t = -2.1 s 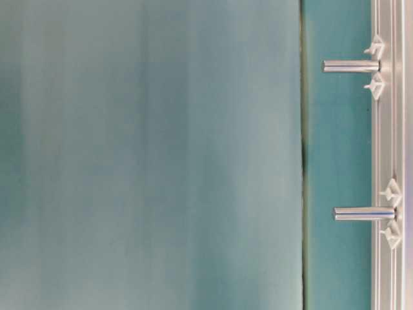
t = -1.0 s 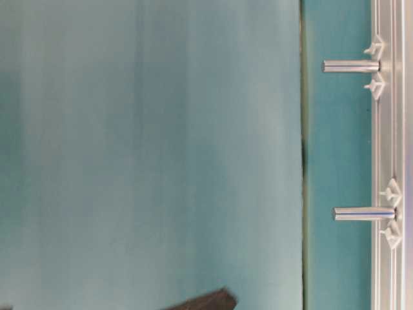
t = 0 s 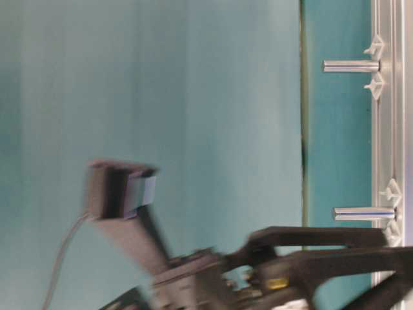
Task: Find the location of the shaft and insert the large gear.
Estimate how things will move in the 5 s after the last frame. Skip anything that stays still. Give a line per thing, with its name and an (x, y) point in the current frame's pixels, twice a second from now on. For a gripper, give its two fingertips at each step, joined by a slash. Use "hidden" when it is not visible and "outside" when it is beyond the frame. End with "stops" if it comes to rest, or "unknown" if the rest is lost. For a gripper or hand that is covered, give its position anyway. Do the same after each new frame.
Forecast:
large blue gear: hidden hidden hidden hidden hidden hidden hidden hidden hidden (268, 155) (255, 122)
robot's left gripper: (358, 212)/(406, 232) outside outside outside outside outside outside outside (333, 175)/(362, 179) (227, 146)/(234, 149) (197, 109)/(204, 103)

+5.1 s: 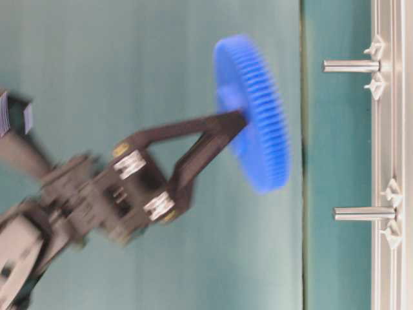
large blue gear: (252, 114) (296, 66) (325, 63) (324, 64) (324, 62) (324, 61) (322, 61) (323, 64) (323, 65) (323, 65) (335, 65)
robot's left gripper: (212, 95)/(224, 89) (257, 54)/(281, 43) (279, 47)/(306, 35) (276, 44)/(303, 33) (285, 54)/(312, 45) (282, 59)/(308, 50) (291, 75)/(316, 66) (297, 96)/(322, 91) (290, 90)/(320, 82) (285, 78)/(315, 70) (280, 80)/(308, 72)

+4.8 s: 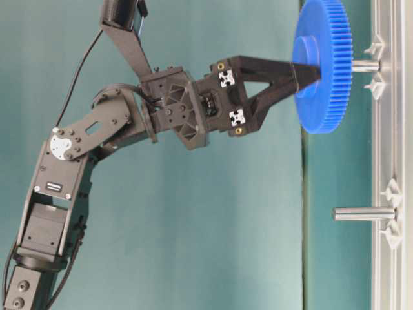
large blue gear: (323, 65) (354, 65) (367, 65) stops
robot's left gripper: (284, 80)/(312, 73) (281, 75)/(309, 66) (282, 78)/(310, 69) (282, 71)/(311, 62) (248, 79)/(269, 67) (216, 99)/(228, 86) (185, 132)/(186, 119) (178, 178)/(173, 173) (170, 209)/(161, 213) (147, 242)/(132, 257) (123, 278)/(100, 307)

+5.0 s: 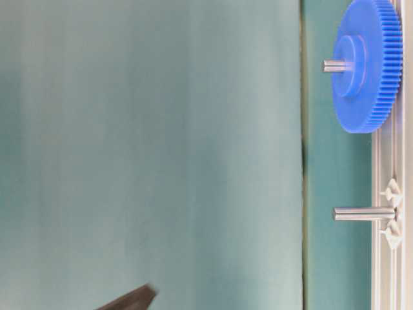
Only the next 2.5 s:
robot's left gripper: (123, 278)/(101, 306) (99, 293)/outside (104, 293)/outside (109, 296)/outside (109, 295)/outside (109, 298)/outside

